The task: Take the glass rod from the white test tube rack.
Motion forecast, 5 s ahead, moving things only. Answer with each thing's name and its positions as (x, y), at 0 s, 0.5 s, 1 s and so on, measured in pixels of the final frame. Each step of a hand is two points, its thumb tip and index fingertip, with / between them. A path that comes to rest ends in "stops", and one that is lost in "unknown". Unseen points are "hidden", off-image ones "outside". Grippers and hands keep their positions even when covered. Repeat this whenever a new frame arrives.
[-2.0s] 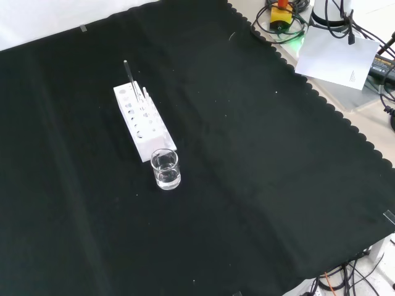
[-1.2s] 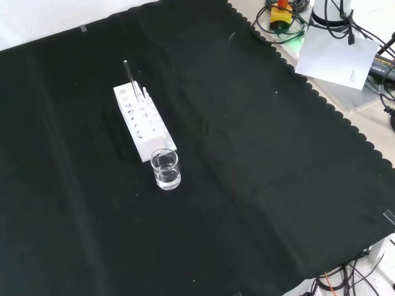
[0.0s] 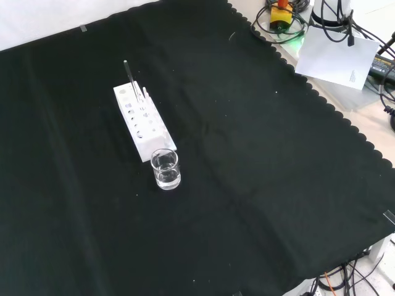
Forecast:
white robot hand: outside outside outside outside (131, 31)/(83, 17) (133, 43)/(89, 31) (134, 55)/(93, 46) (135, 67)/(94, 60) (135, 70)/(94, 65) (133, 72)/(112, 74) (133, 72)/(117, 75)

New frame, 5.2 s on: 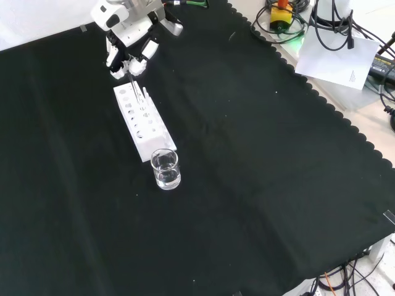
clear glass rod: (135, 92) (135, 92) (136, 92) (137, 93) (137, 94) (137, 95) (136, 97) (138, 96) (137, 89) (137, 78) (141, 67)
white robot hand: (133, 72)/(118, 76) (133, 72)/(121, 75) (135, 73)/(127, 77) (137, 74)/(128, 78) (134, 72)/(123, 76) (136, 73)/(123, 78) (139, 76)/(127, 81) (137, 75)/(130, 80) (136, 67)/(129, 72) (136, 53)/(128, 59) (142, 38)/(133, 43)

